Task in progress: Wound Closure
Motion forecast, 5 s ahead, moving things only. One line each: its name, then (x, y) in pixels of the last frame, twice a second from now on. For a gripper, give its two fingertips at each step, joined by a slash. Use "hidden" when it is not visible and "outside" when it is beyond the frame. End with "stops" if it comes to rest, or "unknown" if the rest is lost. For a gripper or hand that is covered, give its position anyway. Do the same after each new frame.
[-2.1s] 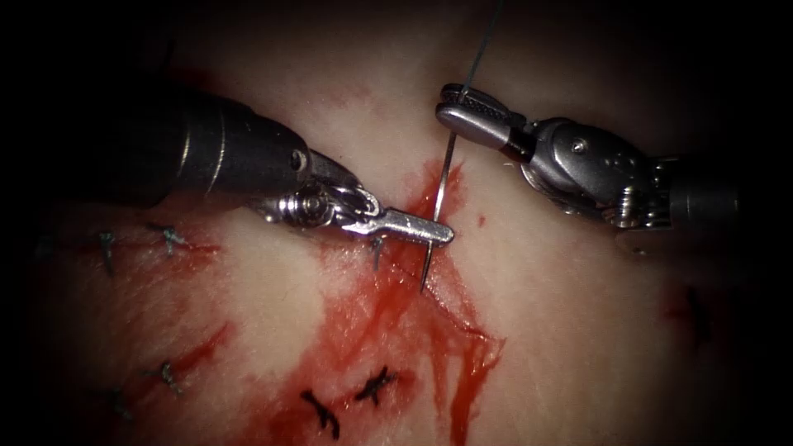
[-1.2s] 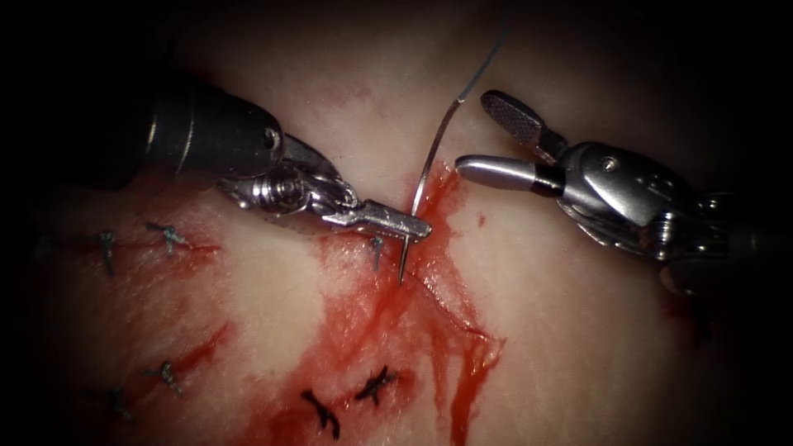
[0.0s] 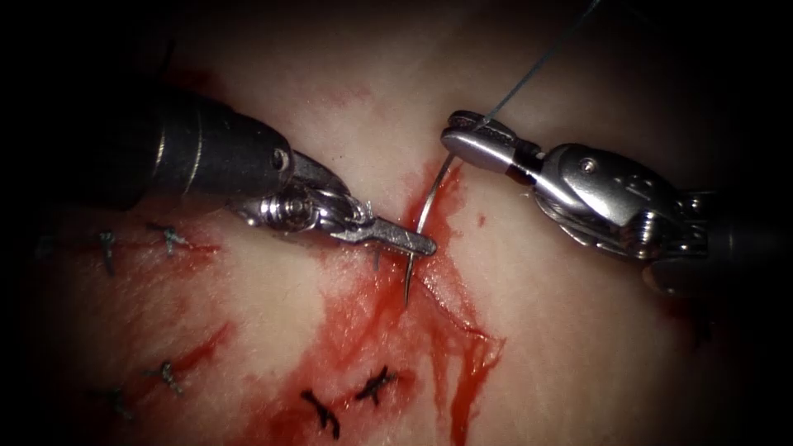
curved suture needle: (432, 204) (453, 194) (499, 152) (480, 168) (461, 185) (441, 201) (413, 214) (396, 223) (390, 229) (396, 224) (400, 223)
pale blue suture thread: (543, 59) (559, 55) (591, 43) (555, 60) (520, 76) (484, 93) (432, 127) (393, 167) (367, 193) (378, 192) (380, 193)
left gripper: (435, 247)/(431, 254) (434, 208)/(430, 215) (380, 238)/(377, 245) (382, 254)/(377, 262) (383, 271)/(378, 278) (384, 287)/(379, 295) (378, 287)/(373, 295) (365, 291)/(361, 299) stops
right gripper: (444, 138)/(451, 118) (465, 126)/(474, 108) (507, 95)/(520, 78) (484, 110)/(497, 92) (461, 124)/(474, 105) (437, 139)/(451, 119) (406, 160)/(417, 141) (382, 186)/(392, 168) (372, 202)/(378, 187) (380, 194)/(388, 178) (383, 195)/(391, 179)

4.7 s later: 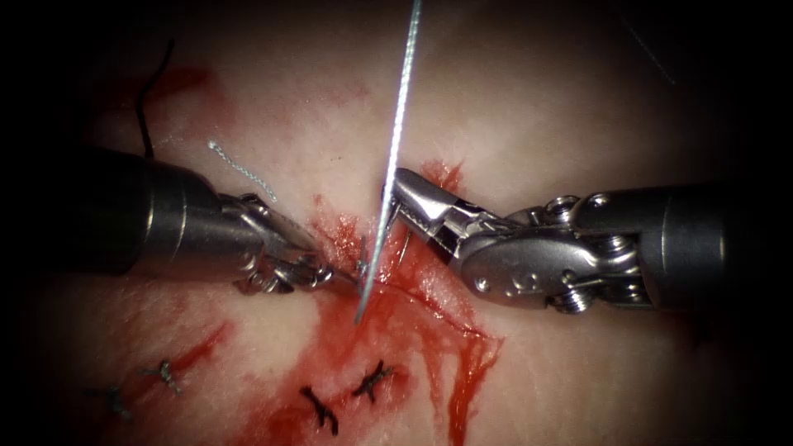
curved suture needle: (401, 218) (399, 227) (390, 230) (394, 229) (397, 228) (398, 229) (395, 233) (394, 235) (389, 245) (416, 221) (425, 207)
pale blue suture thread: (388, 191) (375, 195) (356, 198) (353, 200) (350, 202) (344, 205) (336, 209) (326, 215) (307, 217) (344, 185) (360, 167)
left gripper: (363, 291)/(358, 299) (363, 291)/(358, 299) (362, 291)/(357, 299) (362, 291)/(357, 299) (362, 291)/(357, 299) (361, 292)/(356, 299) (360, 292)/(355, 300) (358, 292)/(353, 300) (359, 293)/(354, 301) (370, 299)/(365, 306) (371, 312)/(367, 319)
right gripper: (388, 187)/(396, 171) (379, 201)/(387, 185) (367, 204)/(374, 188) (369, 204)/(375, 188) (371, 203)/(376, 187) (370, 206)/(375, 190) (367, 213)/(372, 195) (366, 217)/(371, 200) (363, 228)/(366, 212) (390, 195)/(396, 178) (397, 175)/(404, 157)

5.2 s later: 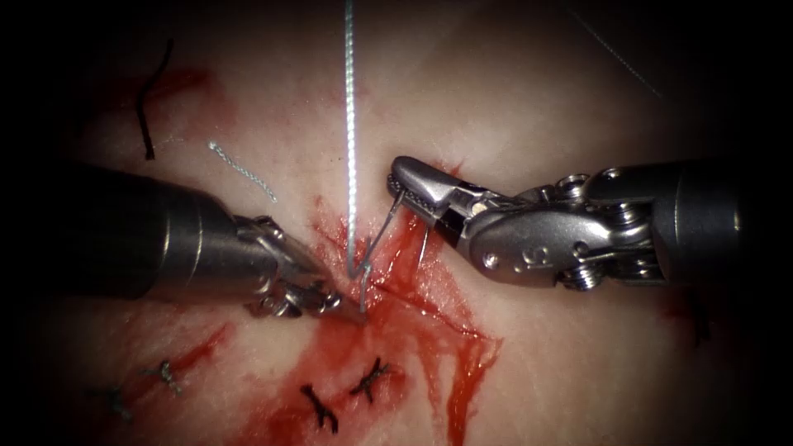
curved suture needle: (418, 212) (414, 186) (403, 188) (391, 223) (400, 234) (413, 229) (420, 232) (411, 240) (407, 251) (405, 259) (408, 261)
pale blue suture thread: (352, 170) (337, 184) (316, 199) (300, 205) (306, 199) (316, 202) (317, 202) (297, 211) (272, 232) (255, 243) (252, 239)
right gripper: (388, 180)/(395, 161) (383, 158)/(390, 139) (370, 165)/(376, 145) (358, 199)/(364, 181) (367, 206)/(373, 188) (378, 203)/(384, 185) (389, 207)/(395, 188) (378, 219)/(384, 201) (374, 236)/(379, 219) (373, 246)/(377, 230) (378, 249)/(381, 233)

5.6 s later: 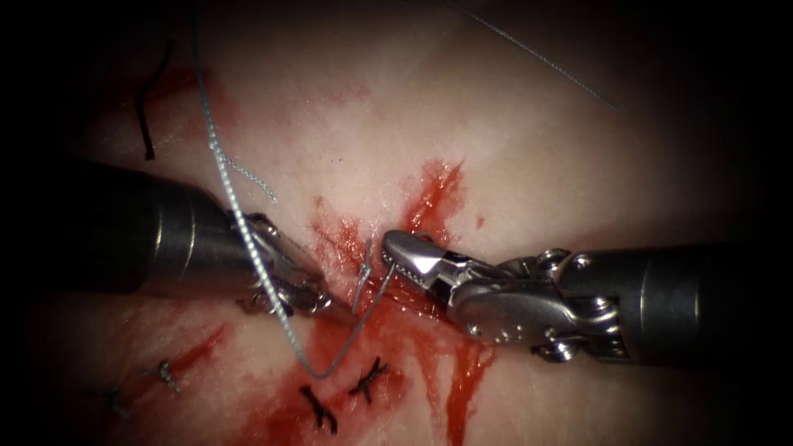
curved suture needle: (411, 264) (439, 250) (455, 228) (425, 254) (418, 248) (423, 248) (417, 258) (408, 271) (411, 273) (436, 250) (442, 247)
pale blue suture thread: (248, 235) (348, 161) (393, 146) (338, 193) (321, 216) (304, 226) (280, 240) (253, 254) (260, 247) (322, 195) (338, 181)
left gripper: (358, 320)/(353, 327) (358, 321)/(353, 328) (358, 323)/(353, 331) (358, 325)/(353, 332) (358, 325)/(353, 332) (358, 325)/(353, 332) (358, 325)/(353, 332) (358, 325)/(353, 332) (358, 326)/(353, 333) (357, 328)/(352, 336) (377, 295)/(372, 302)
right gripper: (383, 251)/(387, 235) (413, 211)/(421, 192) (434, 183)/(441, 165) (398, 219)/(405, 201) (387, 227)/(393, 208) (391, 229)/(396, 211) (384, 244)/(389, 228) (375, 263)/(379, 248) (379, 262)/(384, 247) (408, 228)/(414, 209) (415, 218)/(423, 199)

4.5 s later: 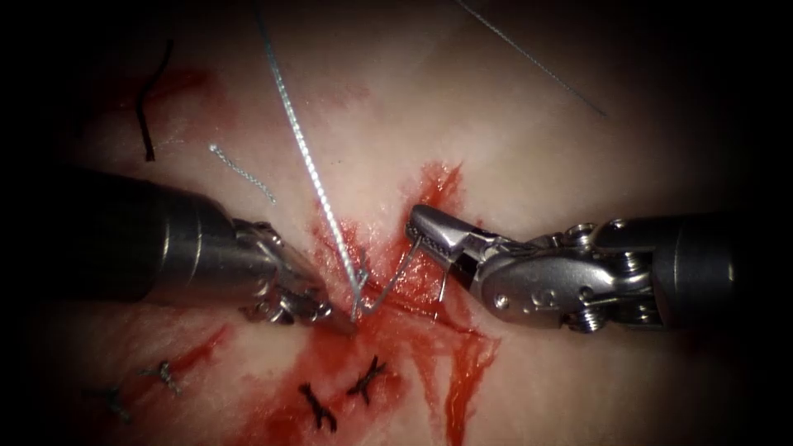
curved suture needle: (436, 250) (442, 247) (443, 247) (444, 248) (448, 246) (461, 236) (463, 245) (454, 248) (444, 248) (425, 274) (420, 261)
pale blue suture thread: (322, 195) (338, 181) (347, 170) (362, 157) (419, 128) (522, 85) (546, 84) (492, 103) (400, 131) (320, 202) (275, 235)
left gripper: (357, 328)/(352, 336) (377, 295)/(372, 302) (401, 314)/(397, 322) (421, 330)/(416, 337) (418, 332)/(413, 338) (415, 333)/(410, 339) stops
right gripper: (408, 228)/(414, 209) (415, 218)/(423, 199) (417, 215)/(425, 197) (420, 213)/(429, 195) (429, 208)/(441, 190) (458, 187)/(471, 169) (467, 188)/(480, 173) (449, 197)/(461, 180) (424, 206)/(435, 186) (395, 245)/(401, 227) (387, 247)/(392, 229)

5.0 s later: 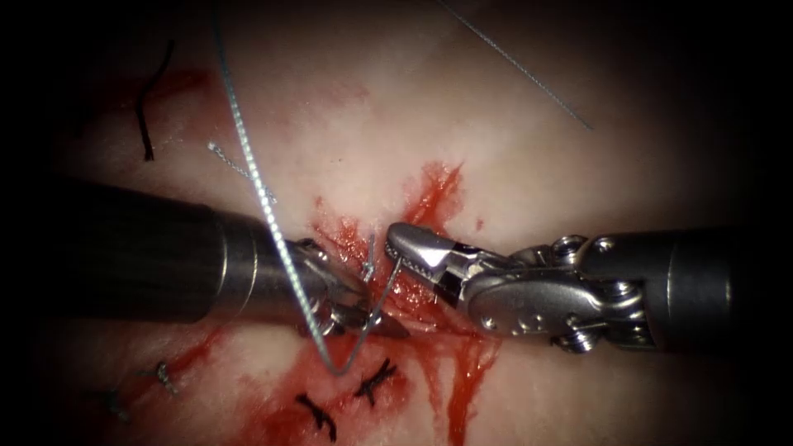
curved suture needle: (420, 261) (423, 256) (420, 256) (418, 264) (413, 280) (416, 281) (426, 269) (437, 256) (444, 246) (439, 241) (434, 237)
pale blue suture thread: (275, 235) (273, 235) (265, 244) (248, 254) (221, 279) (223, 260) (262, 229) (300, 198) (328, 178) (312, 202) (296, 225)
right gripper: (387, 247)/(392, 229) (388, 240)/(393, 223) (385, 242)/(389, 225) (384, 253)/(388, 237) (373, 275)/(378, 260) (383, 269)/(387, 254) (394, 248)/(399, 232) (406, 228)/(412, 210) (413, 212)/(421, 192) (406, 213)/(413, 193) (398, 214)/(405, 195)

